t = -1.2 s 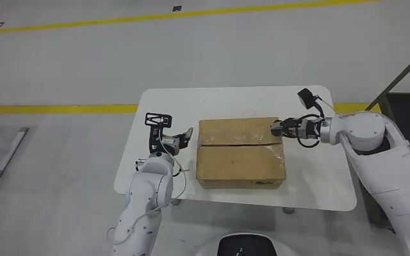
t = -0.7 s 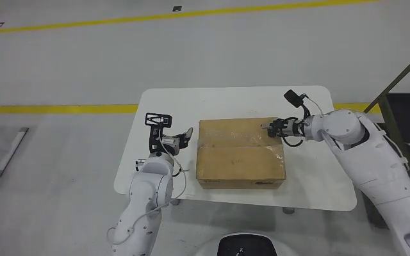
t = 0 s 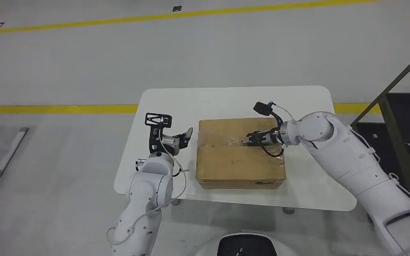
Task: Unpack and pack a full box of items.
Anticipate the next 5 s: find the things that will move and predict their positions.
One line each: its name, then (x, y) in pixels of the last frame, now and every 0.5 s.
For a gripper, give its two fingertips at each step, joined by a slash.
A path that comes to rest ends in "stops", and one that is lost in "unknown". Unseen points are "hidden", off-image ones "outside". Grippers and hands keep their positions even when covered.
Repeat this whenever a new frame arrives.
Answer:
brown cardboard box: (241, 153) (241, 153) (241, 153) (246, 153) (252, 153) stops
robot's left gripper: (156, 126)/(195, 131) (156, 126)/(195, 131) (158, 126)/(197, 132) (177, 122)/(206, 130) (211, 130)/(211, 130) (224, 134)/(224, 134) (227, 134)/(227, 134) (230, 139)/(231, 140) (231, 139)/(231, 139) (226, 131)/(238, 138) (189, 127)/(225, 141)
robot's right gripper: (240, 141)/(247, 142) (242, 130)/(242, 130) (265, 133)/(265, 133) (277, 140)/(277, 140) (283, 139)/(283, 139) (285, 140)/(285, 140) (287, 141)/(288, 141) (285, 141)/(291, 141) (290, 130)/(310, 132) (303, 100)/(303, 101) (304, 101)/(304, 101)

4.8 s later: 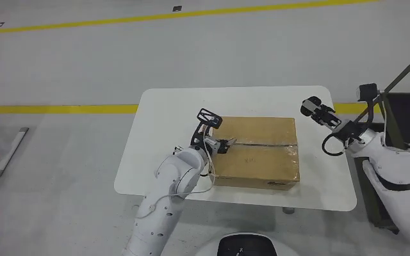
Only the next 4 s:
brown cardboard box: (254, 153) (254, 153) (254, 153) (254, 153) (254, 153) (253, 153) (250, 153) (236, 153) (233, 153)
robot's left gripper: (207, 126)/(237, 142) (166, 135)/(203, 144) (154, 133)/(192, 138) (154, 133)/(192, 138) (154, 133)/(192, 138) (154, 133)/(192, 138) (169, 137)/(206, 148) (159, 135)/(199, 147) (153, 137)/(196, 146)
robot's right gripper: (301, 101)/(301, 101) (304, 102)/(304, 102) (241, 133)/(241, 133) (239, 139)/(239, 139) (259, 136)/(260, 136) (299, 126)/(299, 126) (302, 136)/(302, 136) (280, 130)/(280, 130) (339, 143)/(340, 143)

